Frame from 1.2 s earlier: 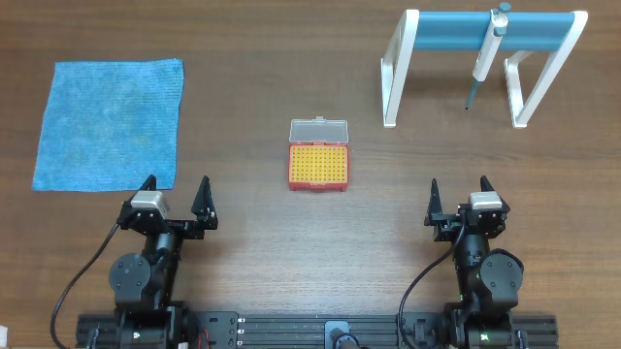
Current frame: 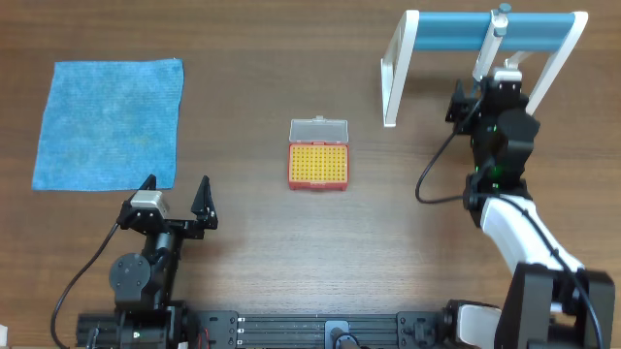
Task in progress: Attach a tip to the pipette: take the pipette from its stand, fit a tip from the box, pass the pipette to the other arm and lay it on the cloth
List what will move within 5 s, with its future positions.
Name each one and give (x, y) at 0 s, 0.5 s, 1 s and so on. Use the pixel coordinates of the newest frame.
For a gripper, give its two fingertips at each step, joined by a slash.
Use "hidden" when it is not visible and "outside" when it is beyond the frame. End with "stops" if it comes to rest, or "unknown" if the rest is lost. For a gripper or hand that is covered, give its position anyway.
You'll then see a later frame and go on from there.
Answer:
white and blue pipette: (489, 51) (489, 51) (489, 51) (463, 58) (368, 138) (313, 131) (316, 130) (315, 130) (312, 130) (306, 132) (297, 136)
robot's right gripper: (463, 79)/(504, 83) (464, 60)/(504, 64) (481, 60)/(487, 60) (445, 65)/(451, 64) (341, 139)/(346, 136) (304, 133)/(308, 130) (308, 135)/(312, 131) (306, 137)/(310, 134) (306, 136)/(309, 133) (305, 136)/(309, 133) (288, 137)/(291, 133)

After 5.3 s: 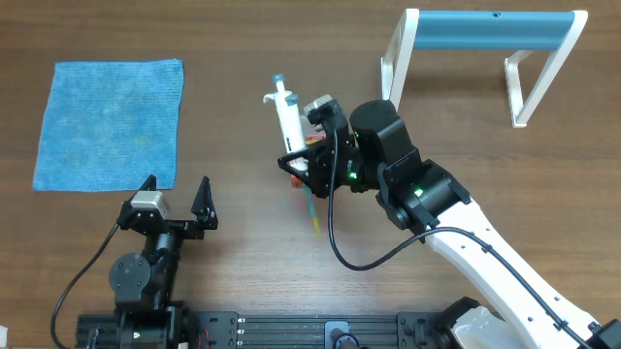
white and blue pipette: (292, 139) (294, 139) (286, 136) (213, 159) (126, 118) (106, 107) (107, 118) stops
yellow pipette tip: (316, 227) (307, 235) (306, 233) (265, 228) hidden hidden hidden (102, 182) stops
robot's left gripper: (154, 172)/(203, 174) (233, 191)/(227, 184) (295, 116)/(292, 117) (291, 96)/(292, 95) (48, 80)/(56, 76) (115, 96)/(123, 97) (47, 49)/(95, 45) (103, 242)/(157, 233) (160, 214)/(201, 205) (150, 177)/(188, 170) (149, 176)/(188, 170)
robot's right gripper: (287, 160)/(291, 158) (284, 159)/(288, 158) (276, 158)/(279, 157) (290, 173)/(317, 172) (389, 151)/(422, 165) (390, 149)/(421, 169) (397, 137)/(429, 156) (507, 205)/(565, 214) (483, 234)/(533, 242) stops

